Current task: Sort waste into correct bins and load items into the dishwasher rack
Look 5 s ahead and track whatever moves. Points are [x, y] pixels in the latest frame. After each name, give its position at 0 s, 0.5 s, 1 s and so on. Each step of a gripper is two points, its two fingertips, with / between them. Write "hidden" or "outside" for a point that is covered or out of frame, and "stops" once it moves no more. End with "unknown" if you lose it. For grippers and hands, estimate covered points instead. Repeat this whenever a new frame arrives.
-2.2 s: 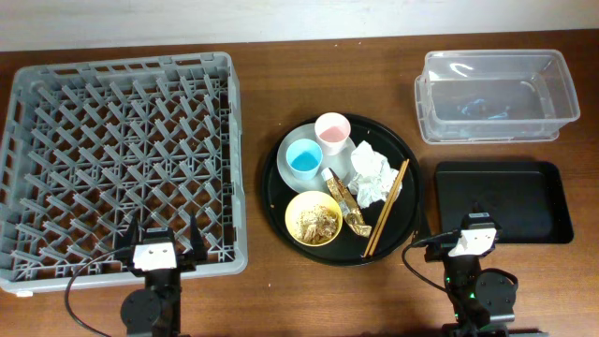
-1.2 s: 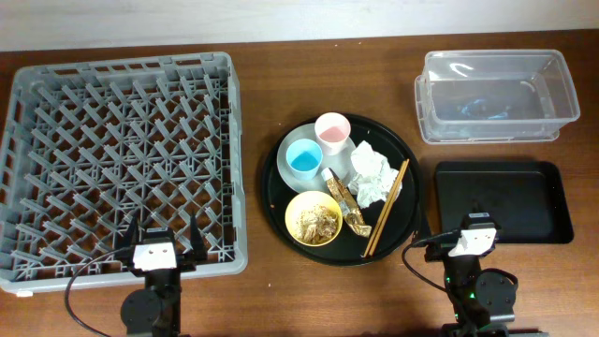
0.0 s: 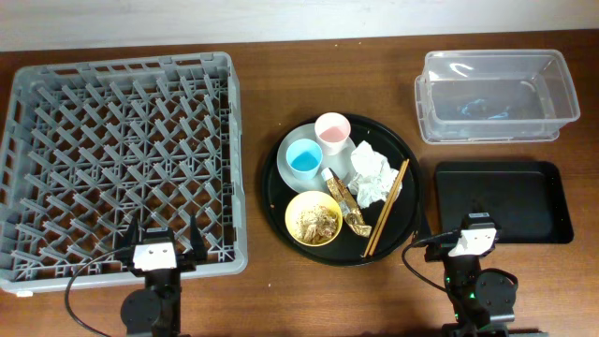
robot's left gripper: [134, 218]/[187, 212] [134, 218]/[187, 212] [134, 218]/[187, 212] [134, 218]/[187, 212] [134, 218]/[187, 212] [134, 218]/[187, 212] [134, 218]/[188, 212] [177, 206]/[227, 222] [207, 206]/[254, 254] [248, 126]/[256, 180] [283, 146]/[326, 179]

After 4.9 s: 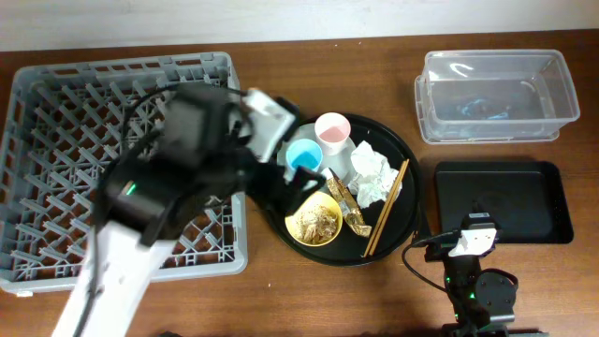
blue cup: [304, 158] [304, 158] hidden hidden hidden hidden [182, 117] [162, 132] [153, 148] stops
robot's left gripper: [280, 143]/[322, 176] [311, 144]/[349, 176] [313, 154]/[330, 166] [321, 167]/[332, 174] [319, 172]/[319, 172] [302, 128]/[302, 128] [187, 96]/[187, 96] [149, 119]/[150, 119] [130, 138]/[131, 135] [100, 162]/[100, 151] [163, 110]/[163, 110]

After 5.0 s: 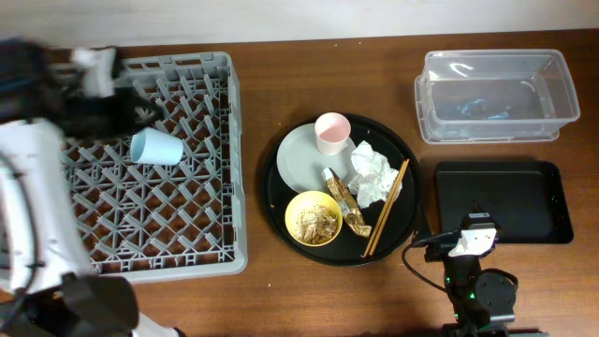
blue cup: [156, 147] [140, 149] [123, 151] [113, 153] [103, 154] [85, 155] [79, 155] [79, 155] [81, 156] [90, 139] [118, 131]
robot's left gripper: [163, 110]/[163, 110] [177, 139]/[177, 139] [138, 142]/[138, 142] [98, 123]/[98, 123] [104, 144]/[104, 144] [86, 156]/[86, 156] [80, 137]/[80, 137] [38, 146]/[72, 118] [72, 141]/[89, 131] [89, 122]/[89, 122] [110, 112]/[110, 112]

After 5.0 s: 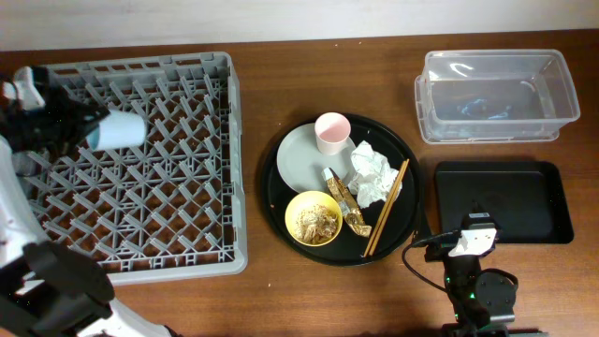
blue cup: [117, 130] [134, 147] [128, 155] [111, 159] [109, 172] stops
robot's left gripper: [106, 109]/[106, 109] [125, 128]/[125, 128] [117, 141]/[117, 139] [93, 170]/[95, 155] [68, 148]/[68, 148] [184, 125]/[184, 125] [308, 128]/[323, 133] [349, 120]/[363, 130] [342, 140]/[350, 145] [348, 132]/[348, 132] [214, 91]/[214, 91]

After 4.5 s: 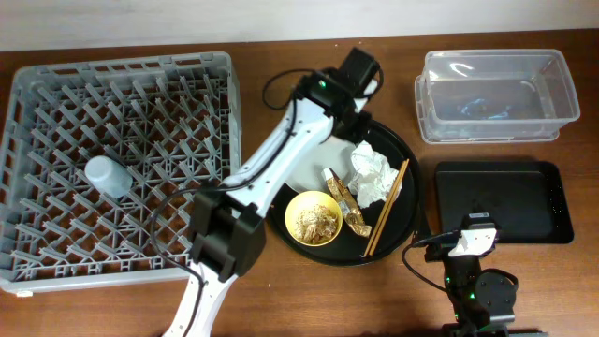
pink cup: hidden hidden [149, 73] [154, 86] [156, 103] [139, 109] [134, 133] hidden [134, 133] stops
robot's left gripper: [349, 127]/[349, 127] [205, 92]/[205, 92] [156, 46]/[156, 46] [157, 76]/[157, 76] [142, 90]/[142, 89] [107, 135]/[123, 100] [84, 122]/[101, 99] [236, 100]/[260, 99] [305, 144]/[326, 150] [200, 134]/[223, 131] [100, 152]/[145, 128]

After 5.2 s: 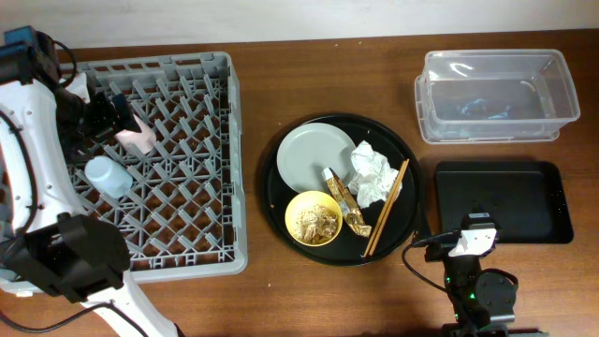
crumpled white napkin: [372, 172] [372, 172] [372, 172] [372, 172] [372, 172] [372, 172] [370, 170] [379, 106] hidden hidden [489, 107]
robot's right gripper: [423, 206]/[473, 203] [388, 253]/[416, 208] [422, 190]/[465, 171] [378, 143]/[415, 153] [356, 178]/[386, 185] [356, 182]/[385, 189] [372, 190]/[372, 190] [396, 117]/[396, 117] [501, 49]/[502, 50] [463, 62]/[496, 85] [369, 125]/[413, 127]

